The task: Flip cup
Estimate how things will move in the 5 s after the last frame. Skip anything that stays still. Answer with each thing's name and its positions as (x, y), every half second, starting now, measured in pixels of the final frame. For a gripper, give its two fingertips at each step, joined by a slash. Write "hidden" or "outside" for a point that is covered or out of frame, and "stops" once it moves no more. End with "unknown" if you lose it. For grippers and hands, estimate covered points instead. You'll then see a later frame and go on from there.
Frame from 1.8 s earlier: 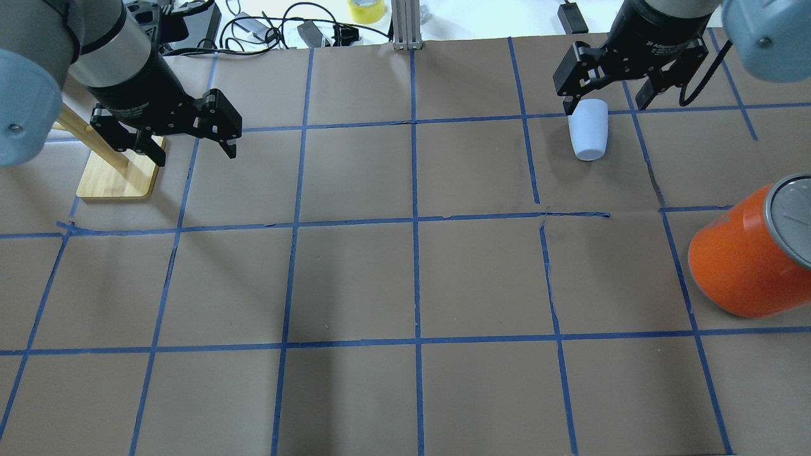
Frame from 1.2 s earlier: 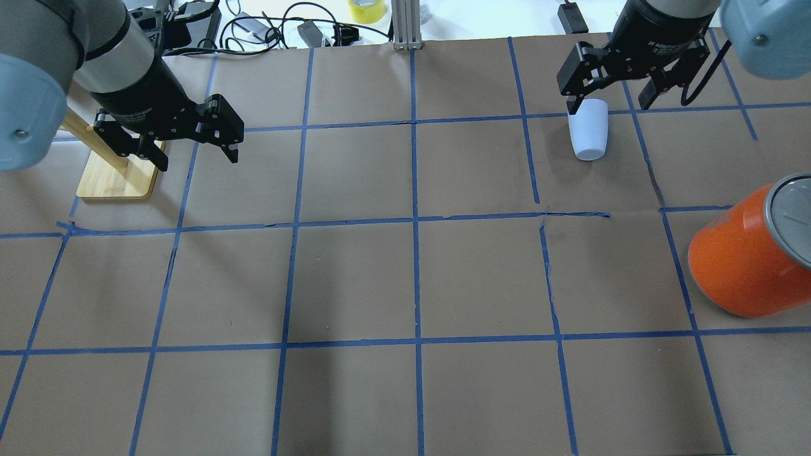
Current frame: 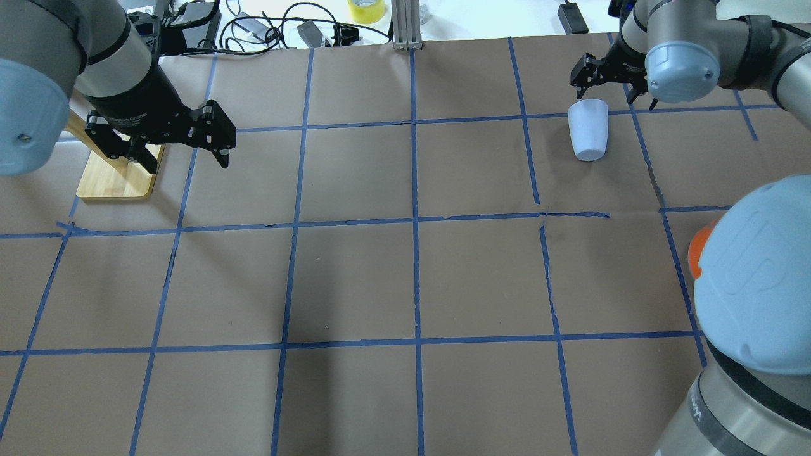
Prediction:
pale blue cup: (588, 129) (588, 129) (588, 129) (588, 129) (588, 131) (562, 127) (493, 140) hidden hidden hidden hidden
robot's left gripper: (159, 168)/(224, 162) (158, 169)/(224, 163) (158, 169)/(223, 163) (158, 170)/(223, 164) (158, 171)/(223, 165) (159, 173)/(224, 167) (152, 171)/(218, 164) (92, 165)/(158, 156) (86, 169)/(151, 160) (86, 173)/(152, 164) (88, 178)/(154, 168)
robot's right gripper: (582, 95)/(628, 99) (575, 105)/(619, 108) (570, 115)/(612, 118) (568, 123)/(608, 125) (578, 128)/(596, 128) (558, 123)/(572, 121) (475, 136)/(487, 130) (410, 161)/(420, 151) (373, 190)/(380, 178) (371, 197)/(374, 184) (364, 202)/(365, 189)

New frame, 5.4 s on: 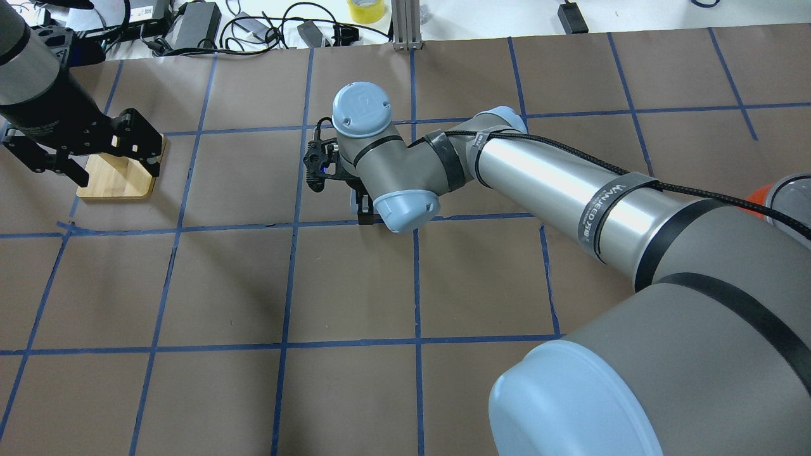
robot's left gripper: (89, 182)/(155, 172) (90, 184)/(156, 174) (89, 185)/(155, 176) (87, 186)/(153, 177) (88, 193)/(155, 183) (88, 195)/(155, 184) (118, 177)/(179, 171) (222, 166)/(267, 153) (290, 176)/(330, 165) (325, 197)/(362, 186) (338, 204)/(374, 191)
robot's right gripper: (366, 206)/(366, 193) (368, 209)/(368, 195) (370, 214)/(370, 196) (371, 221)/(371, 192) (369, 215)/(369, 183) (386, 182)/(390, 147) (451, 142)/(467, 107) (514, 97)/(558, 70) (559, 90)/(625, 76) (564, 91)/(633, 83) (566, 99)/(636, 93)

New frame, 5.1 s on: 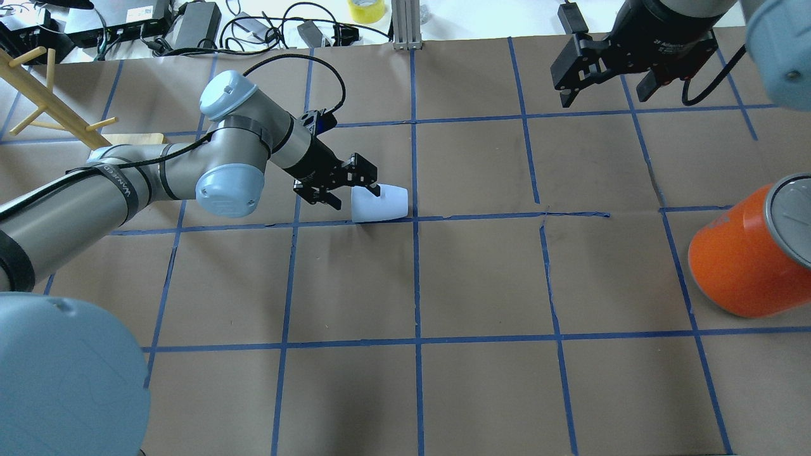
pale blue cup: (379, 203) (379, 203) (367, 194) (334, 168) (272, 137) (244, 131) (239, 143) (237, 149) stops
robot's left gripper: (341, 205)/(377, 192) (352, 208)/(385, 193) (374, 189)/(382, 183) (350, 160)/(353, 158) (281, 127)/(285, 126) (257, 127)/(261, 127) (253, 144)/(257, 145) (253, 150)/(259, 150) (230, 138)/(266, 139) (191, 111)/(244, 113) (151, 120)/(216, 122)
robot's right gripper: (567, 101)/(636, 97) (580, 112)/(652, 108) stops

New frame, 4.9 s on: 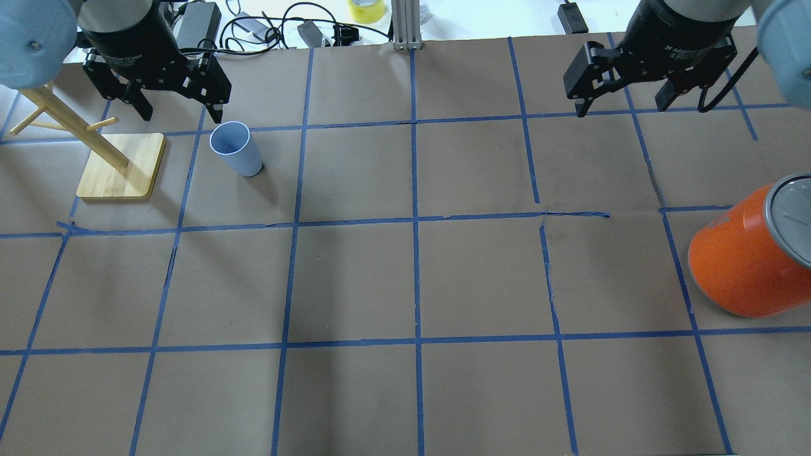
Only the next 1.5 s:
robot's left gripper: (153, 117)/(217, 119) (146, 142)/(214, 144) (152, 151)/(219, 150) (157, 158)/(224, 156)

